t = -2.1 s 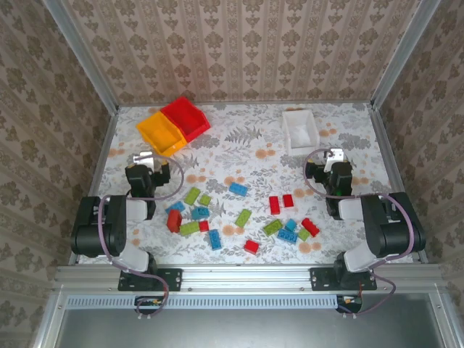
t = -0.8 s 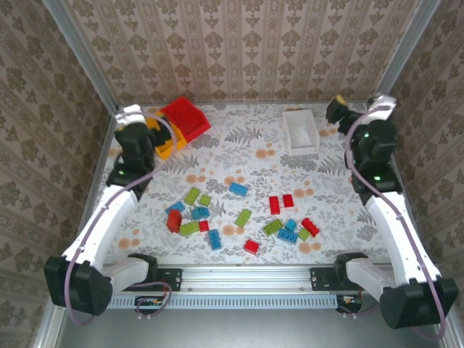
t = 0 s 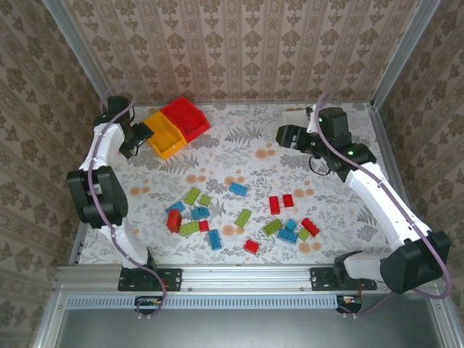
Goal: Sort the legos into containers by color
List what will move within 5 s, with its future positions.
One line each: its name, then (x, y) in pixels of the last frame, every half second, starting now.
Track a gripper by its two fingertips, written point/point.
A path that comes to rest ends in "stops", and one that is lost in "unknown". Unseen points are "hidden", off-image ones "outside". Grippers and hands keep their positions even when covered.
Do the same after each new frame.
yellow bin: (162, 136) (163, 136) (168, 137) (193, 148) (205, 153) (209, 166) (199, 149) stops
red bin: (186, 119) (187, 120) (194, 125) (225, 146) (239, 154) (243, 167) (231, 147) stops
white bin: (301, 132) (301, 132) (301, 132) (301, 132) (301, 132) (304, 128) (281, 144) (271, 145) (268, 147) (268, 150) (267, 151)
robot's left gripper: (133, 152)/(148, 138) (145, 144)/(153, 138) (155, 144)/(155, 144) (181, 151)/(182, 151) (192, 155)/(193, 155) (194, 167)/(195, 167) (184, 152)/(185, 152) (185, 151)/(186, 151) (180, 152)/(188, 151) (169, 147)/(179, 145) (165, 201)/(180, 199)
robot's right gripper: (280, 133)/(300, 137) (270, 130)/(289, 134) (296, 123)/(316, 130) (317, 128)/(333, 135) (311, 130)/(321, 134) (314, 136)/(317, 137) (294, 150)/(297, 151) (284, 150)/(287, 151) (281, 151)/(286, 151) (276, 151)/(288, 151) (255, 144)/(271, 144)

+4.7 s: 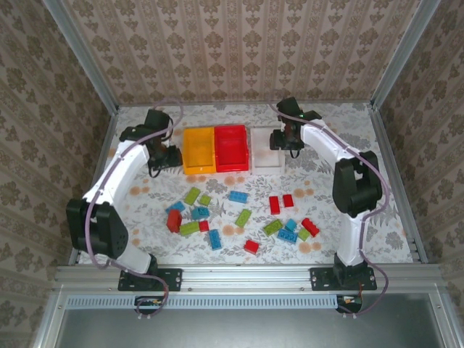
large red brick: (174, 220) (174, 220) (174, 220) (174, 219) (183, 180) (193, 150) (200, 142) (204, 142) stops
robot's left gripper: (166, 165)/(177, 163) (161, 218)/(180, 216) (165, 220)/(181, 219) (170, 217)/(179, 217) (177, 177)/(185, 176) (192, 137)/(199, 136) (196, 136)/(203, 135) (198, 138)/(208, 135) (198, 139)/(209, 136) (194, 136)/(208, 132) (201, 188)/(216, 189)
robot's right gripper: (275, 146)/(288, 146) (232, 182)/(246, 179) (229, 199)/(242, 196) (228, 199)/(240, 196) (228, 179)/(242, 175) (220, 149)/(236, 146) (219, 146)/(235, 143) (211, 155)/(228, 149) (213, 155)/(231, 149) (249, 168)/(268, 164) (264, 200)/(282, 197)

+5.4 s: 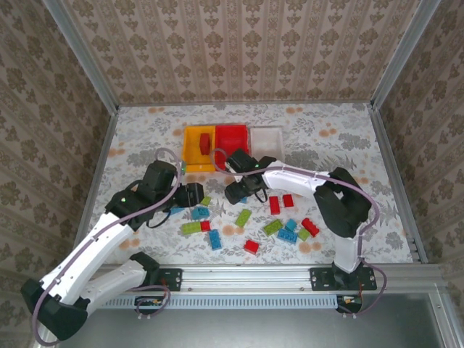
long blue brick: (238, 196) (239, 198) hidden hidden (264, 160) hidden (265, 160) stops
long green brick: hidden hidden hidden (192, 196) (192, 196) (192, 196) (194, 192) (197, 184) (201, 176) (208, 168) (220, 161)
robot's left gripper: (185, 192)/(200, 191) (182, 196)/(198, 194) (194, 188)/(210, 187) (220, 175)/(235, 177) (198, 181)/(214, 181) (176, 197)/(192, 196) (183, 191)/(198, 192) (187, 193)/(199, 194) (189, 192)/(195, 192) (221, 152)/(228, 153) (231, 151)/(237, 152)
robot's right gripper: (233, 197)/(249, 187) (234, 202)/(244, 193) (248, 174)/(255, 171) (259, 159)/(268, 159) (255, 151)/(270, 152) (223, 191)/(238, 184) (216, 196)/(230, 189) (216, 196)/(230, 189) (217, 195)/(230, 188) (250, 163)/(265, 163) (260, 161)/(275, 162)

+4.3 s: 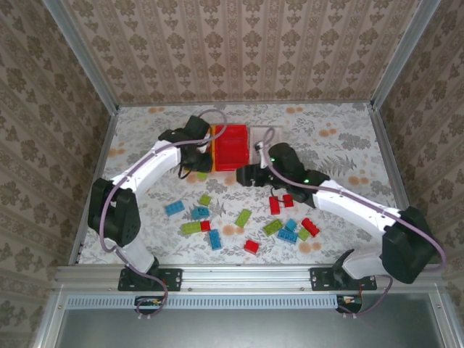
long green brick: (203, 171) (215, 164) (227, 157) (233, 155) stops
small blue brick: (291, 225) (291, 225) (291, 225) (291, 225) (291, 225) (291, 225) (291, 225) (289, 225) (286, 220) hidden (264, 153)
robot's left gripper: (200, 168)/(206, 168) (232, 150)/(238, 150) (228, 151)/(238, 152) (221, 146)/(234, 146) (212, 185)/(226, 187) (222, 199)/(234, 203) (225, 197)/(237, 202) (226, 197)/(238, 202) (226, 196)/(238, 202) (225, 173)/(239, 177) (228, 163)/(242, 167)
robot's right gripper: (236, 173)/(250, 170) (257, 160)/(272, 161) (261, 164)/(277, 165) (265, 172)/(282, 172) (268, 201)/(283, 199) (287, 218)/(304, 222) (286, 216)/(299, 224) (285, 221)/(296, 228) (285, 217)/(290, 221) (270, 170)/(276, 172) (263, 151)/(269, 153)

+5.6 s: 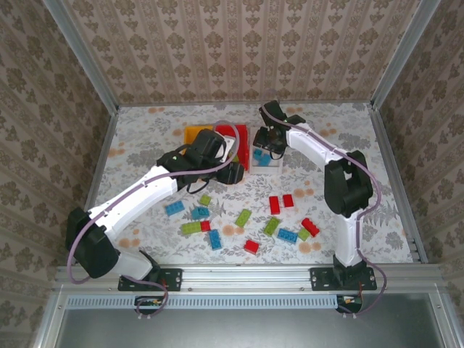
small red brick: (205, 226) (205, 226) (205, 226) hidden (205, 226) (206, 225) (206, 225) hidden hidden hidden (202, 158)
robot's left gripper: (227, 168)/(240, 173) (205, 186)/(219, 189) (191, 225)/(206, 224) (198, 239)/(213, 232) (201, 231)/(215, 224) (201, 229)/(214, 222) (204, 226)/(211, 224) (204, 178)/(212, 176) (196, 154)/(204, 153) (195, 156)/(202, 155) (198, 160)/(206, 159)
robot's right gripper: (259, 143)/(271, 148) (257, 169)/(271, 168) (251, 205)/(265, 197) (248, 209)/(261, 200) (249, 207)/(262, 198) (249, 208)/(262, 199) (249, 207)/(262, 199) (254, 178)/(269, 173) (249, 164)/(264, 163) (246, 164)/(261, 163) (221, 169)/(236, 163)

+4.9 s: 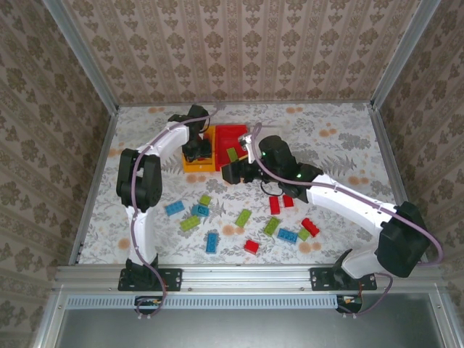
small green brick: (304, 234) (304, 234) (304, 234) (304, 234) (304, 234) (303, 234) hidden hidden (226, 158) (227, 154) hidden
long red brick: (310, 227) (310, 227) (310, 227) (310, 227) hidden hidden (304, 214) stops
robot's left gripper: (199, 159)/(206, 158) (197, 161)/(207, 160) (194, 157)/(204, 155) (234, 185)/(245, 190) (245, 185)/(255, 192) (246, 184)/(256, 191) (218, 167)/(230, 171) (194, 170)/(207, 169) (191, 173)/(204, 172) (191, 180)/(205, 179) (233, 193)/(245, 195)
robot's right gripper: (222, 169)/(236, 162) (222, 169)/(237, 162) (241, 173)/(258, 168) (287, 214)/(305, 218) (300, 225)/(316, 238) (301, 229)/(307, 236) (274, 193)/(281, 196) (225, 158)/(232, 159) (222, 152)/(232, 154) (227, 151)/(240, 152) (263, 179)/(278, 178)

